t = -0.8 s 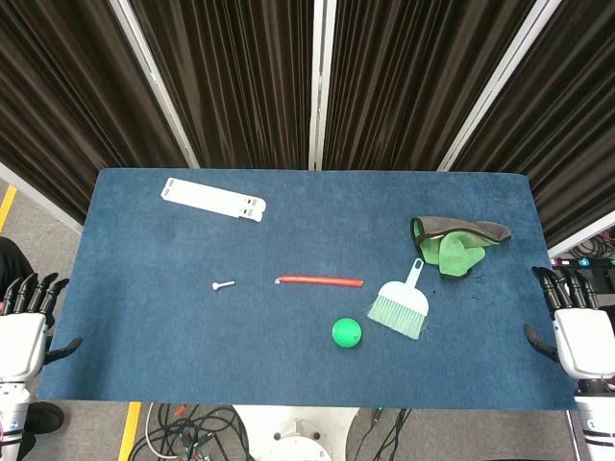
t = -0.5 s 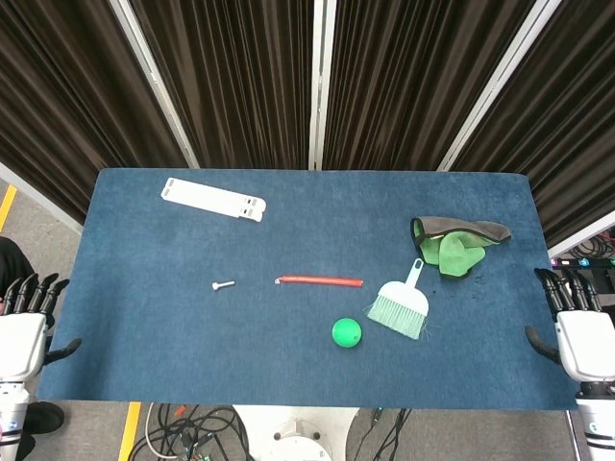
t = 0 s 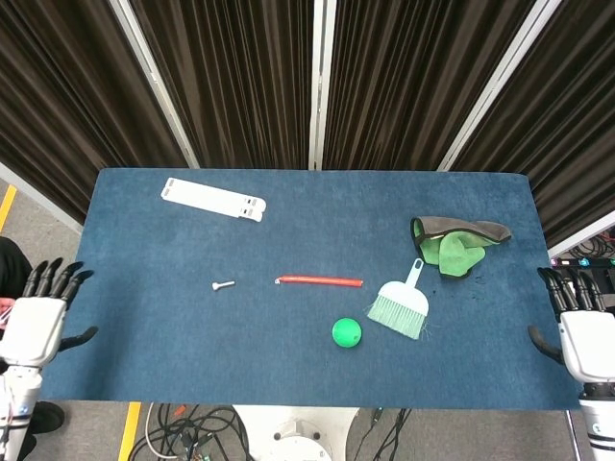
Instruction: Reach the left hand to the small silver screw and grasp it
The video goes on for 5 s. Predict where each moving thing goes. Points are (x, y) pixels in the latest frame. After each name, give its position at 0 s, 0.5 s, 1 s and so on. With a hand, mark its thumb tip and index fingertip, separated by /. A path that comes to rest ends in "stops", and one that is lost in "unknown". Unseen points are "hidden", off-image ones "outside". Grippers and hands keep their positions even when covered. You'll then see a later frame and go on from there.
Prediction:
left robot hand: (97, 329)/(92, 273) (169, 294)/(180, 254) (211, 289)/(217, 264) (227, 289)/(231, 273) (228, 291)/(232, 279) (230, 291)/(233, 282) (230, 291)/(233, 284) (230, 291)/(232, 283) (226, 287)/(227, 278) (223, 286)/(222, 276) (213, 285)/(214, 268)

